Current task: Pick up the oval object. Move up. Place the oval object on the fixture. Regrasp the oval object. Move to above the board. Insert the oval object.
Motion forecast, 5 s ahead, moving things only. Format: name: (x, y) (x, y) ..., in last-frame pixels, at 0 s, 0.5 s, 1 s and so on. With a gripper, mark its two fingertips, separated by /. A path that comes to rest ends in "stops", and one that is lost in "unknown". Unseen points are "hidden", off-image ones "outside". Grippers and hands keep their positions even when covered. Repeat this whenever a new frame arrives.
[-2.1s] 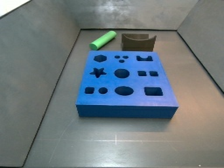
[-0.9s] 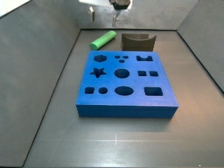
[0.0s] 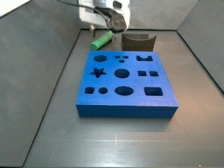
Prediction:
green oval peg: (103, 40) (103, 41) (104, 41) (104, 40) (104, 37) (104, 31) (105, 21) (104, 10) (103, 4) (112, 21) (122, 20)
gripper: (113, 42)/(96, 38) (114, 46)/(97, 43) (109, 45)/(102, 44) (108, 46)/(101, 44) (109, 45)/(102, 43) (109, 36)/(101, 34) (110, 27)/(101, 26) (110, 13)/(101, 12) (110, 5)/(100, 4) (118, 26)/(108, 25) (127, 26)/(117, 26)

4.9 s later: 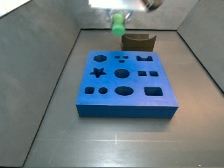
green oval peg: (118, 24) (137, 3) (141, 0) (141, 7) (140, 16) (140, 31) (139, 36) stops
gripper: (123, 29)/(114, 29) (141, 9)/(131, 9) (148, 5)/(137, 5) (148, 5)/(137, 5) (145, 21)/(135, 21) (145, 36)/(136, 36) (149, 38)/(131, 37) (154, 26)/(132, 26) (156, 10)/(133, 9) (144, 10)/(120, 9) (131, 11)/(107, 10)

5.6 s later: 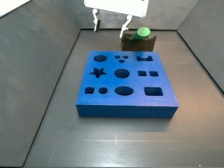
gripper: (121, 38)/(99, 33) (119, 40)/(101, 31) (117, 41)/(105, 27) (116, 41)/(109, 22) (111, 41)/(112, 18) (109, 40)/(112, 18) (109, 40)/(111, 17) (117, 40)/(118, 17) (126, 41)/(127, 18) (134, 41)/(134, 18) (140, 41)/(140, 18)

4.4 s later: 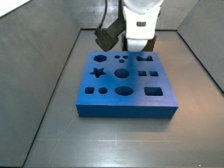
green oval peg: hidden hidden (140, 25) (142, 4) (141, 0) hidden hidden (93, 1) (93, 2) (101, 5) (103, 6)
gripper: (132, 41)/(133, 18) (138, 41)/(139, 18) (141, 27)/(142, 16) (145, 5)/outside outside outside outside outside outside outside outside

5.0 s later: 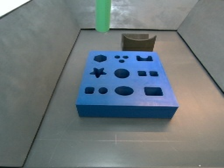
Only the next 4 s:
green oval peg: (103, 6) (119, 15) (122, 19) (122, 29) (121, 39) (127, 53) (130, 59) (129, 65) (127, 75)
gripper: outside outside outside outside (127, 20)/(119, 14) (131, 40)/(128, 33) (132, 48)/(132, 41) (131, 52)/(132, 44) (126, 70)/(129, 62)

